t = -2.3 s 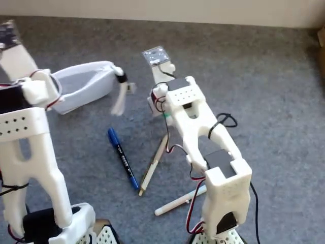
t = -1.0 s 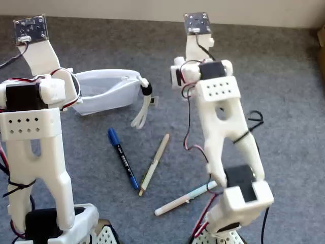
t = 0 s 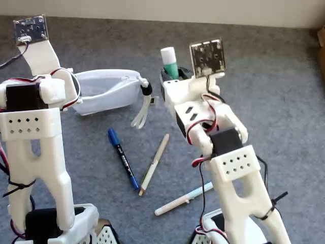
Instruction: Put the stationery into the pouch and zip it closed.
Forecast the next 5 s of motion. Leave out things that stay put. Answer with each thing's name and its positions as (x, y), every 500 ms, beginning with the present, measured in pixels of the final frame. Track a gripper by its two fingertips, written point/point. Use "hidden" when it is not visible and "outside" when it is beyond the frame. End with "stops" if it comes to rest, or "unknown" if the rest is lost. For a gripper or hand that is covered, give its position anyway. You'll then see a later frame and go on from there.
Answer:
white mesh zipper pouch: (105, 91) (105, 92) (105, 93) (105, 93) (105, 93) (104, 92) (104, 92) (105, 94) (108, 97) (109, 97) (110, 97)
green and white glue stick: (171, 69) (155, 68) (138, 68) (137, 62) (117, 71) (103, 75) (96, 69) (94, 67) (95, 79) (97, 78) (103, 93)
left gripper: (70, 96)/(71, 92) (70, 97)/(71, 93) (70, 97)/(72, 93) (70, 98)/(72, 94) (70, 98)/(72, 94) (70, 98)/(72, 94) (70, 99)/(72, 95) (71, 99)/(73, 95) (73, 100)/(75, 96) (74, 100)/(76, 96) (77, 101)/(78, 96)
right gripper: (163, 70)/(178, 68) (146, 69)/(162, 65) (130, 67)/(145, 63) (126, 59)/(144, 55) (107, 71)/(125, 65) (93, 76)/(110, 69) (86, 70)/(102, 62) (84, 68)/(100, 60) (86, 80)/(101, 73) (89, 78)/(104, 71) (91, 80)/(105, 69)

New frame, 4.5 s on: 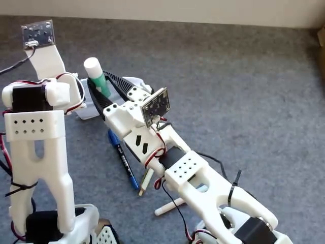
green and white glue stick: (97, 78) (103, 93) (105, 96) (103, 94) (100, 92) (97, 92) (96, 92) (96, 93) (97, 94) stops
right gripper: (89, 78)/(104, 71) (91, 80)/(105, 69) (91, 81)/(106, 68) (127, 72)/(143, 63) (147, 96)/(165, 86) (159, 113)/(177, 105) (159, 125)/(176, 118) (155, 136)/(172, 129) (153, 141)/(170, 135) (156, 142)/(168, 138) (158, 139)/(165, 137)

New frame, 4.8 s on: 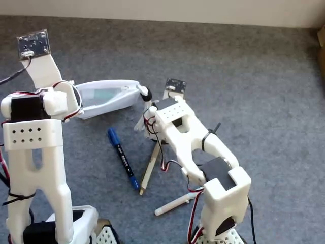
beige pen: (152, 163) (156, 158) (161, 152) (160, 147) (159, 139) (160, 135) (164, 124) (164, 112) (160, 96) (154, 64) (122, 63)
right gripper: (157, 141)/(165, 139) (158, 135)/(166, 133) (160, 129)/(168, 128) (160, 123)/(169, 121) (162, 114)/(171, 112) (165, 108)/(173, 108) (171, 101)/(179, 101) (175, 93)/(184, 93) (176, 82)/(188, 83) (171, 50)/(187, 50) (127, 46)/(141, 44)

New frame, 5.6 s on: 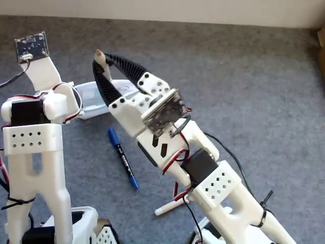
white mesh zipper pouch: (106, 99) (106, 99) (106, 99) (106, 99) (106, 99) (106, 99) (106, 99) (106, 99) (106, 99) (106, 99) (98, 94)
beige pen: (108, 74) (108, 79) (108, 86) (108, 86) (108, 86) (108, 86) hidden hidden hidden hidden hidden
left gripper: (72, 105)/(74, 101) (72, 105)/(74, 101) (72, 105)/(74, 101) (72, 105)/(74, 101) (72, 105)/(74, 101) (72, 105)/(74, 101) (72, 105)/(74, 101) (72, 105)/(74, 101) (72, 105)/(74, 101) (72, 105)/(74, 101) (64, 102)/(66, 98)
right gripper: (94, 61)/(105, 54) (90, 67)/(100, 58) (87, 79)/(94, 70) (87, 80)/(94, 70) (86, 80)/(94, 70) (87, 78)/(97, 65) (89, 77)/(101, 59) (95, 84)/(107, 66) (107, 103)/(121, 85) (121, 133)/(137, 115) (126, 128)/(142, 112)

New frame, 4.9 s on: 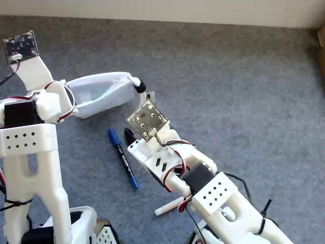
white mesh zipper pouch: (99, 94) (94, 92) (88, 87) (86, 86) (85, 86) (85, 86) (85, 86) (85, 86) (85, 86) (88, 87) (94, 89)
blue and black marker: (123, 159) (123, 159) (123, 159) (123, 159) hidden hidden hidden (150, 164) (147, 161) hidden hidden
left gripper: (65, 102)/(67, 98) (61, 101)/(63, 97) (56, 99)/(57, 95) (54, 99)/(56, 95) (54, 99)/(55, 95) (54, 99)/(55, 95) (54, 99)/(55, 95) (54, 99)/(55, 95) (54, 99)/(55, 95) (56, 99)/(58, 95) (63, 100)/(65, 96)
right gripper: (126, 128)/(142, 112) (126, 129)/(143, 113) (128, 145)/(144, 130) (117, 153)/(132, 139) (118, 162)/(132, 149) (127, 165)/(138, 154) (138, 166)/(145, 158) (143, 163)/(148, 157) (137, 159)/(142, 153) (135, 159)/(140, 153) (132, 156)/(138, 150)

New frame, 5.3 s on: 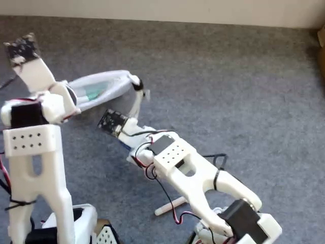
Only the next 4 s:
white mesh zipper pouch: (98, 90) (105, 103) stops
green and white glue stick: (92, 96) (97, 101) stops
blue and black marker: (144, 159) (141, 152) (138, 139) (136, 133) (133, 127) (135, 122) (141, 119) (141, 111) (136, 102)
left gripper: (67, 100)/(69, 96) (74, 109)/(75, 105) stops
right gripper: (131, 154)/(137, 148) (131, 146)/(137, 140) (128, 135)/(137, 128) (126, 129)/(136, 122) (124, 124)/(135, 115) (129, 120)/(142, 113) (134, 118)/(151, 112) (134, 109)/(154, 103) (129, 100)/(150, 94)

